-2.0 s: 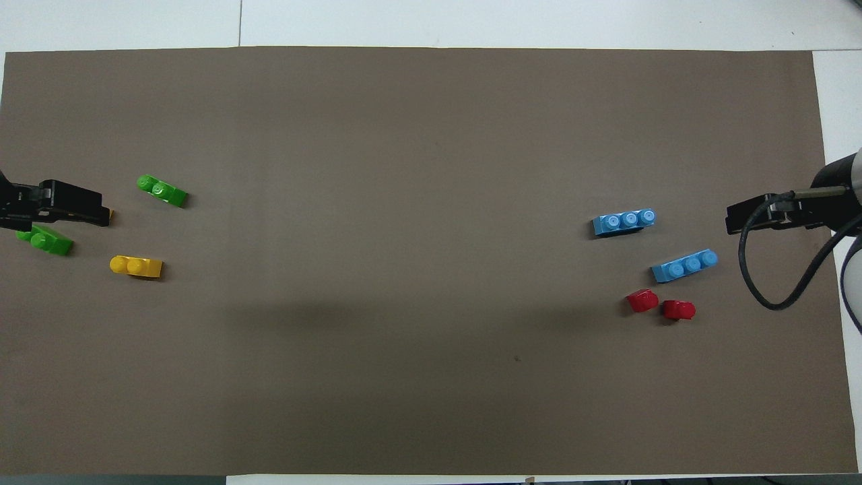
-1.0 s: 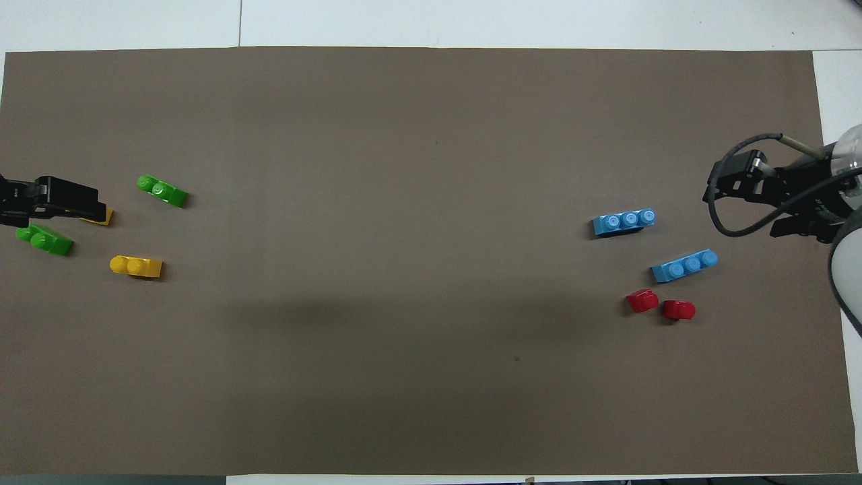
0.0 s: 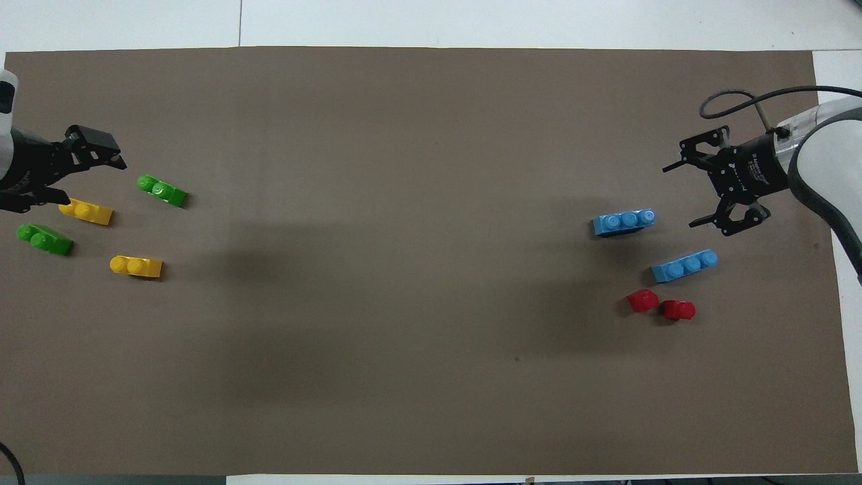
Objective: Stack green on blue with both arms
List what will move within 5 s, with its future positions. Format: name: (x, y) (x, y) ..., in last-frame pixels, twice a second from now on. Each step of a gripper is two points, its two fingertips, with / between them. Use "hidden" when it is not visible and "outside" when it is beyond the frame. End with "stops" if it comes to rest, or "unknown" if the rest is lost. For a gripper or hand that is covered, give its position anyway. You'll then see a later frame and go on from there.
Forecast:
green toy brick: (163, 191) (163, 191) (163, 191) (163, 191) (163, 191) (158, 188) (149, 177) (183, 181) (275, 208) (349, 237) (383, 249)
long blue toy brick: (624, 222) (624, 222) (624, 222) (624, 222) (623, 222) (617, 222) (576, 192) (454, 208) (413, 235) (409, 246) (411, 250)
robot's left gripper: (116, 162)/(64, 195) (129, 147)/(98, 191) (149, 154)/(128, 199) (158, 164)/(139, 207) (159, 171)/(145, 205) (155, 177)/(148, 192) (144, 166)/(136, 183) (171, 171)/(166, 192) (263, 195)/(262, 216) (347, 233)/(349, 253) (373, 240)/(376, 260)
robot's right gripper: (691, 221)/(666, 171) (678, 226)/(660, 177) (668, 231)/(654, 184) (655, 238)/(643, 191) (645, 237)/(636, 204) (637, 226)/(631, 209) (589, 197)/(583, 179) (466, 214)/(465, 195) (432, 245)/(432, 226) (429, 255)/(429, 237) (427, 259)/(427, 242)

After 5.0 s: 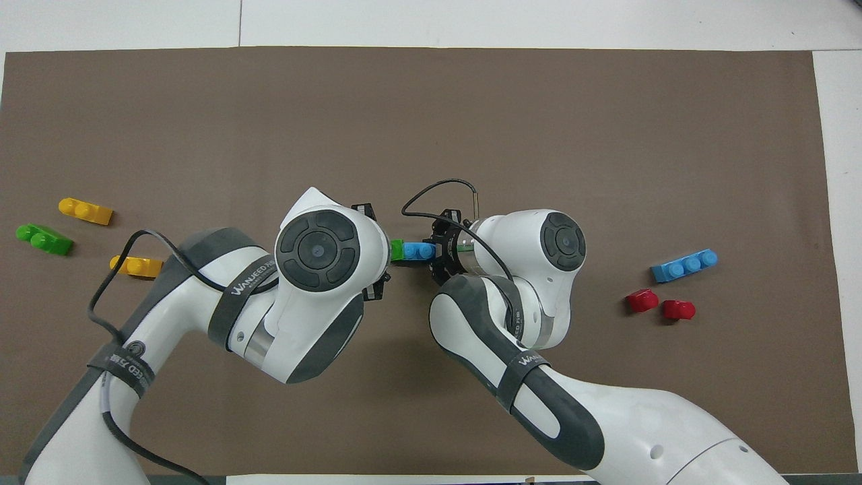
robot's left gripper: (374, 240)/(376, 260) (382, 239)/(384, 257) (388, 240)/(390, 258) (389, 241)/(391, 258) (384, 224)/(388, 270) (339, 198)/(336, 251) (255, 159)/(236, 212) (210, 149)/(167, 191) (159, 159)/(97, 182) (126, 187)/(55, 196) (121, 199)/(47, 202)
robot's right gripper: (427, 260)/(427, 242) (427, 260)/(427, 242) (427, 260)/(427, 242) (427, 260)/(427, 243) (429, 260)/(429, 241) (456, 257)/(459, 215) (542, 230)/(536, 181) (660, 229)/(628, 181) (749, 225)/(688, 201) (789, 215)/(720, 205) (803, 201)/(732, 199)

